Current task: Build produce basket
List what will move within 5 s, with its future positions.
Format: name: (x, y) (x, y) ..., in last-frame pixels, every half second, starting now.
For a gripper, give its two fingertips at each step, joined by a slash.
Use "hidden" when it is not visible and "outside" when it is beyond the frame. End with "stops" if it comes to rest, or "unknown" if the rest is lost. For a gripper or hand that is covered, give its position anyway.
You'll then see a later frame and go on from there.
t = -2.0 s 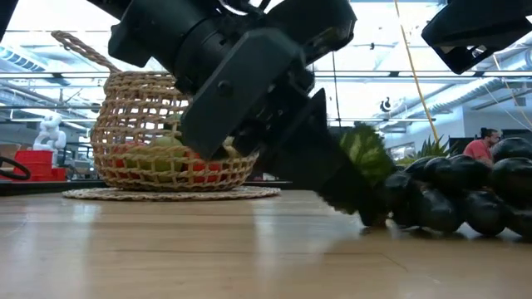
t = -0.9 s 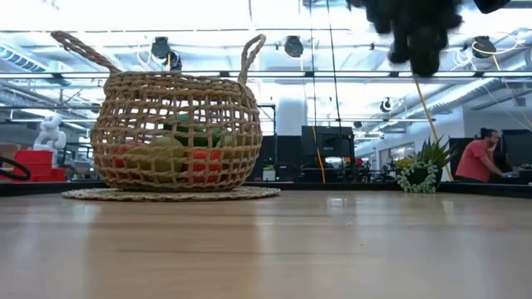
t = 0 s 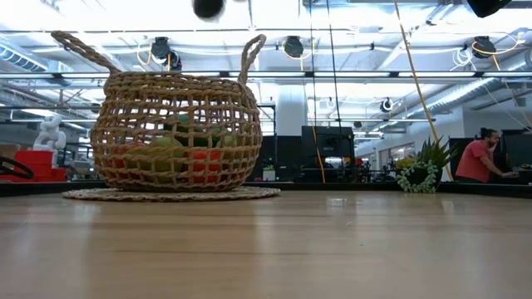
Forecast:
dark grape bunch: (209, 3) hidden hidden hidden hidden hidden hidden (195, 11) (205, 11) (213, 9) (205, 12)

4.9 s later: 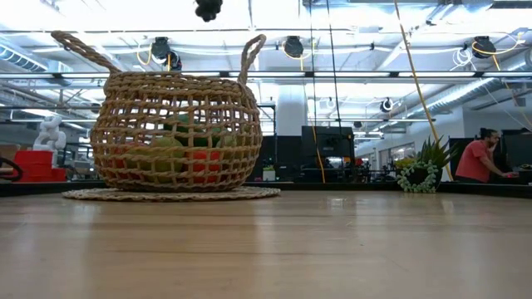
dark grape bunch: (209, 4) (190, 46) (216, 76) (215, 91) (215, 98) (211, 113) (206, 127) stops
robot's left gripper: outside (181, 29)/(182, 29) (206, 58)/(206, 58) (203, 72)/(203, 72) (203, 77)/(204, 77) (179, 87)/(180, 88) (178, 73)/(181, 73) outside outside outside (122, 22)/(120, 22)
robot's right gripper: outside outside outside outside outside outside outside outside outside outside outside/(398, 2)

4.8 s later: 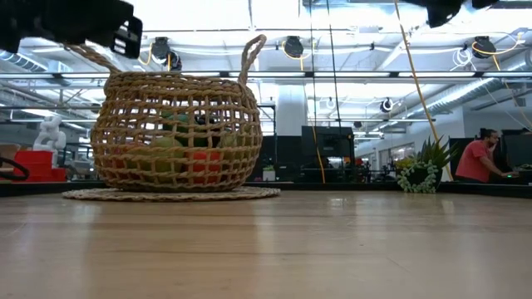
robot's left gripper: (128, 6)/(127, 5) (109, 43)/(108, 43) (106, 64)/(105, 64) (118, 71)/(117, 71) (112, 70)/(111, 70) (114, 76)/(113, 76) (118, 78)/(117, 78) stops
robot's right gripper: outside (410, 10)/(406, 14) (417, 22)/(414, 25) (418, 23)/(415, 26) (419, 27)/(416, 29) (420, 13)/(417, 17) (444, 14)/(444, 14) (434, 13)/(434, 13) (419, 25)/(419, 25) (420, 26)/(420, 26) (406, 40)/(406, 40)

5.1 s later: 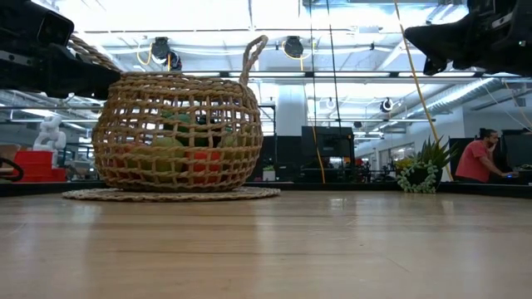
robot's right gripper: (404, 42)/(404, 42) (398, 60)/(398, 60) (406, 63)/(406, 63) (409, 65)/(409, 65) (411, 85)/(411, 85) stops

